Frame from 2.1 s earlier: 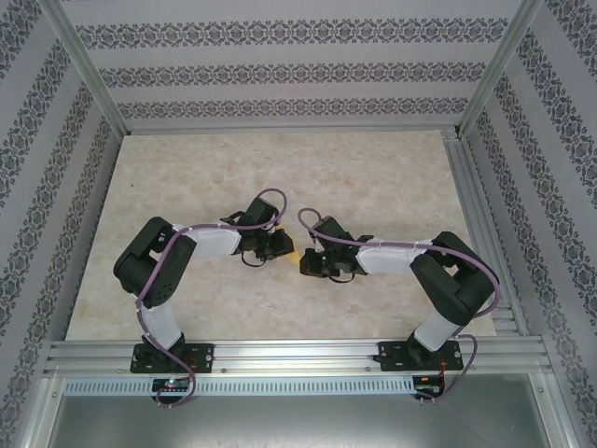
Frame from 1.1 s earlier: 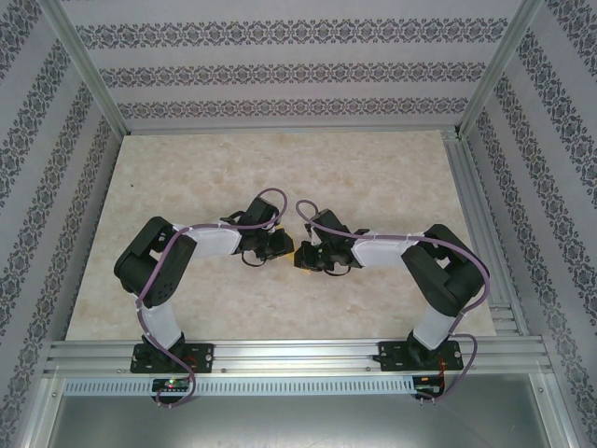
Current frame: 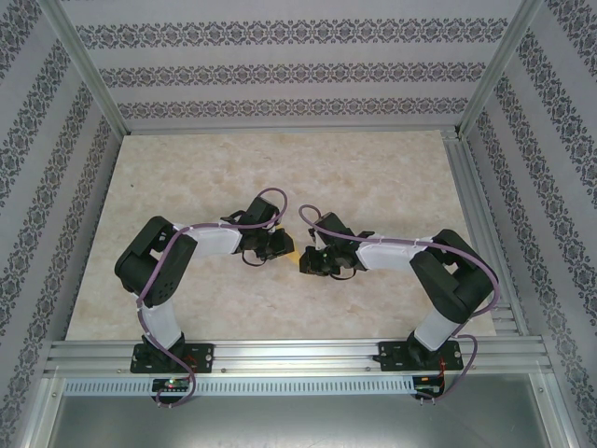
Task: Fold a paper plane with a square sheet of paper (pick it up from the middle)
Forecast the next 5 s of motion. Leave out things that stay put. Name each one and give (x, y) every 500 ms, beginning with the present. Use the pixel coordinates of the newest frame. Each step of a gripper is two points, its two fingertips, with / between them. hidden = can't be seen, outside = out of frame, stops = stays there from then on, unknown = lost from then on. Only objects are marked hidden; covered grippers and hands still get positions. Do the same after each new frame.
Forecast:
robot's left gripper: (287, 252)/(291, 251) (287, 253)/(291, 251) (287, 253)/(291, 251) (287, 253)/(291, 251) (287, 252)/(291, 251) (286, 251)/(291, 250) (272, 240)/(277, 238) (254, 227)/(259, 225) (271, 225)/(278, 224) (287, 243)/(293, 242) (280, 242)/(286, 240)
robot's right gripper: (301, 270)/(304, 270) (303, 271)/(305, 272) (294, 260)/(297, 260) (300, 269)/(302, 269) (295, 260)/(297, 261) (296, 265)/(298, 265) stops

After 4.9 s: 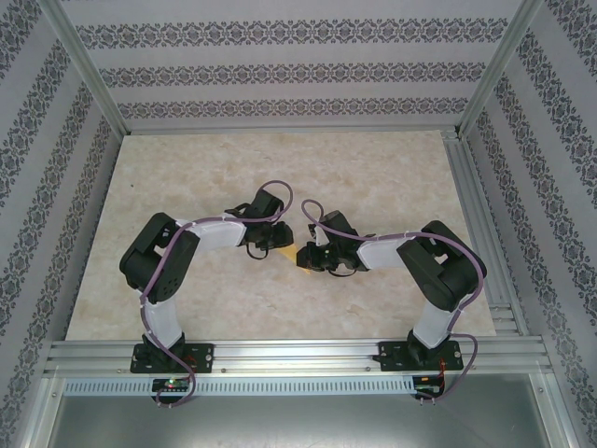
yellow folded paper plane: (283, 243) (283, 243) (283, 243) (283, 243) (283, 243) (283, 243) (283, 243) (283, 243) (283, 243) (287, 242) (297, 239)
robot's left gripper: (282, 242)/(288, 241) (263, 236)/(269, 233) (251, 228)/(257, 226) (275, 231)/(281, 230) (289, 248)/(291, 248) (270, 239)/(272, 238) (245, 229)/(250, 227) (253, 233)/(271, 229) (276, 232)/(300, 233) (275, 236)/(288, 237) (271, 242)/(271, 242)
robot's right gripper: (296, 266)/(298, 266) (296, 266)/(298, 266) (296, 266)/(298, 267) (296, 266)/(298, 267) (297, 267)/(298, 267) (297, 267)/(298, 267) (295, 264)/(297, 265) (300, 235)/(317, 238) (336, 237)/(359, 243) (344, 238)/(367, 244) (343, 238)/(365, 245)

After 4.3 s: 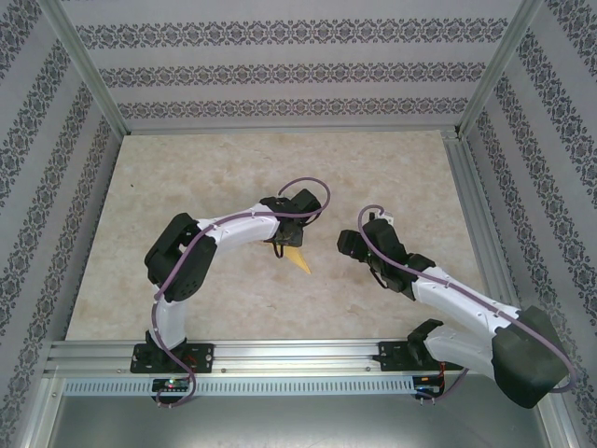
yellow folded paper plane: (283, 243) (293, 240) (303, 238) (310, 238) (304, 248) (304, 249) (303, 249) (302, 249) (302, 249) (300, 249) (301, 242)
robot's left gripper: (275, 236)/(291, 238) (273, 240)/(276, 240) (276, 232)/(277, 232) (298, 229)/(298, 229) (287, 245)/(288, 245) (287, 245)/(288, 245) (288, 245)/(288, 245) (286, 247)/(287, 247) (282, 247)/(286, 246) (279, 251)/(283, 250) (266, 249)/(274, 247)
robot's right gripper: (344, 237)/(366, 244) (344, 238)/(366, 244) (342, 234)/(363, 241) (334, 233)/(353, 239) (308, 248)/(326, 250) (298, 257)/(316, 258) (298, 262)/(309, 262) (301, 263)/(309, 263) stops

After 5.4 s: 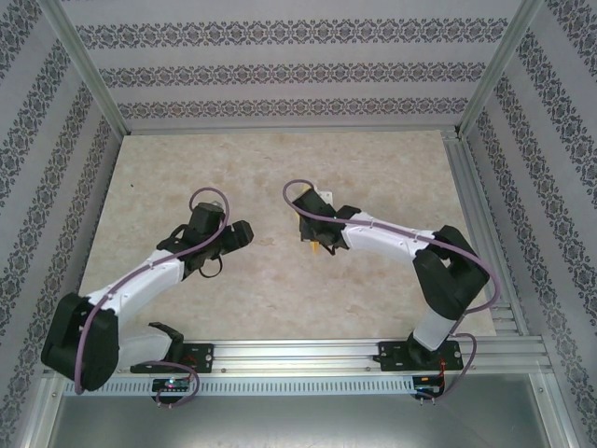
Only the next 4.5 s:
yellow folded paper plane: (309, 215) (301, 210) stops
robot's left gripper: (225, 242)/(247, 233) (207, 250)/(237, 238) (207, 251)/(237, 239) (206, 252)/(237, 240) (199, 233)/(231, 221) (158, 216)/(192, 203) (158, 221)/(192, 214) (172, 210)/(204, 209) (177, 207)/(209, 208) (179, 206)/(211, 208)
robot's right gripper: (312, 228)/(314, 228) (305, 220)/(308, 220) (302, 223)/(307, 222) (299, 221)/(305, 220) (299, 176)/(325, 177) (397, 172)/(433, 183) (417, 200)/(449, 212) (405, 197)/(438, 204) stops

